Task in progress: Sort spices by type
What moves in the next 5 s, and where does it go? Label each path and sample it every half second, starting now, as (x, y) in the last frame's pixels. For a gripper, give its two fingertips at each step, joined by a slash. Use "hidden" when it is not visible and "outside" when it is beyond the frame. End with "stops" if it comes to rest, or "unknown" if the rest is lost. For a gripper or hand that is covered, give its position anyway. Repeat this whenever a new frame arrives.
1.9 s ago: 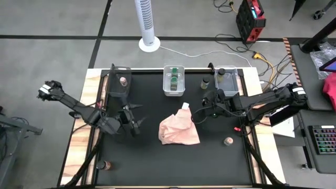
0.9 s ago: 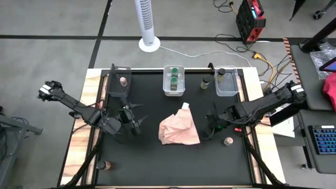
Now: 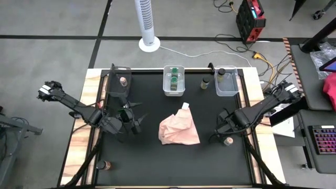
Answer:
pink-capped spice bottle: (228, 141) (228, 141) hidden hidden hidden hidden hidden (188, 117) (181, 116) (178, 117) (175, 118)
left gripper: (143, 102)/(149, 113) (143, 104)/(150, 114) (140, 101)/(147, 110) (140, 101)/(148, 110) (140, 102)/(148, 111) (144, 106)/(150, 117) (156, 113)/(160, 124) (165, 115)/(169, 127) (167, 114)/(175, 125) (169, 114)/(175, 124) (171, 114)/(176, 123)
right gripper: (219, 134)/(223, 123) (221, 141)/(223, 129) (225, 146)/(225, 134) (227, 146)/(226, 135) (227, 145)/(226, 138) (223, 143)/(223, 135) (202, 129)/(204, 122) (186, 120)/(189, 113) (180, 119)/(184, 112) (180, 121)/(184, 113) (180, 122)/(184, 113)

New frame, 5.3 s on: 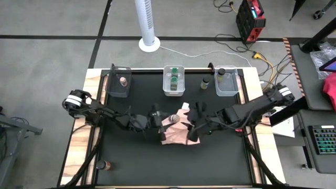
pink-capped spice bottle: (174, 119) (168, 124) (163, 129) (163, 129) (163, 129) (163, 128) (169, 124) (172, 121) (175, 117) (176, 115) (176, 115)
left gripper: (172, 114)/(176, 123) (169, 119)/(169, 129) (166, 123)/(165, 134) (166, 124)/(165, 134) (167, 124)/(165, 134) (168, 124)/(166, 135) (169, 120)/(167, 134) (172, 116)/(172, 128) (176, 111)/(177, 122) (178, 109)/(180, 119) (176, 110)/(179, 119)
right gripper: (181, 123)/(184, 113) (174, 130)/(176, 120) (166, 135)/(167, 124) (161, 135)/(163, 123) (158, 135)/(160, 123) (160, 133)/(162, 124) (165, 128)/(167, 119) (169, 124)/(172, 116) (172, 120)/(177, 114) (174, 118)/(180, 112) (173, 118)/(180, 111)

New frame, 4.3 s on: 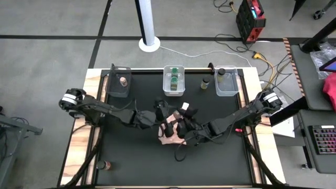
pink-capped spice bottle: (176, 115) (176, 115) (176, 115) (174, 111) (164, 108) (159, 105) (153, 100) hidden hidden hidden hidden
left gripper: (178, 108)/(180, 119) (177, 110)/(179, 119) (176, 111)/(178, 119) (174, 107)/(176, 114) (163, 104)/(166, 111) (159, 102)/(162, 109) (151, 97)/(155, 104) (143, 91)/(146, 99) (135, 86)/(137, 93) (126, 81)/(127, 88) (124, 80)/(125, 88)
right gripper: (174, 118)/(180, 112) (173, 118)/(180, 111) (173, 119)/(180, 110) (176, 117)/(182, 108) (186, 121)/(193, 113) (188, 121)/(196, 113) (188, 118)/(196, 110) (189, 114)/(197, 107) (189, 111)/(198, 104) (190, 108)/(198, 100) (194, 104)/(203, 97)

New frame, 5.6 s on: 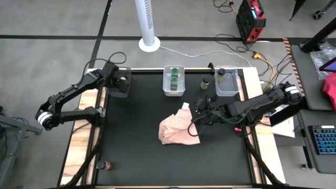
left gripper: (125, 82)/(125, 89) (125, 83)/(125, 90) (126, 82)/(125, 91) (127, 81)/(125, 93) (127, 81)/(126, 93) (128, 82)/(128, 94) (131, 88)/(131, 100) (135, 99)/(133, 111) (139, 111)/(136, 122) (141, 128)/(135, 139) (133, 147)/(125, 156)
right gripper: (195, 103)/(204, 96) (194, 103)/(204, 96) (194, 103)/(204, 96) (194, 103)/(204, 96) (194, 103)/(203, 96) (187, 93)/(197, 87) (184, 85)/(196, 79) (185, 98)/(197, 93) (187, 107)/(199, 103) stops

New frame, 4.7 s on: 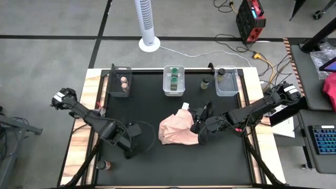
left gripper: (141, 136)/(134, 146) (129, 154)/(119, 162) (115, 158)/(111, 169) (107, 160)/(106, 173) (107, 160)/(106, 172) (107, 160)/(106, 172) (107, 160)/(106, 172) (107, 160)/(106, 171) (107, 161)/(107, 170) (106, 161)/(106, 170) (111, 161)/(112, 170)

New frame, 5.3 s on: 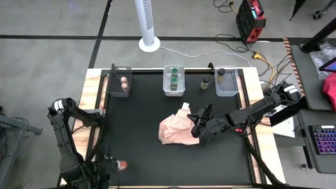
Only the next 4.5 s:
black-capped red spice bottle: (119, 165) (134, 149) (143, 134) (148, 126) (149, 127) (153, 129) (162, 133) (167, 133) (169, 133) (170, 132)
left gripper: (119, 161)/(120, 169) (133, 144)/(135, 153) (144, 129)/(143, 138) (149, 122)/(148, 131) (151, 123)/(149, 131) (155, 125)/(153, 133) (163, 128)/(162, 137) (168, 129)/(167, 138) (170, 129)/(168, 137) (171, 127)/(170, 136)
right gripper: (187, 115)/(198, 109) (186, 118)/(198, 110) (188, 116)/(199, 110) (188, 115)/(200, 109) (188, 115)/(200, 109) (186, 118)/(195, 112) (180, 126)/(183, 121) (175, 134)/(175, 123) (172, 137)/(172, 122) (170, 136)/(172, 123)

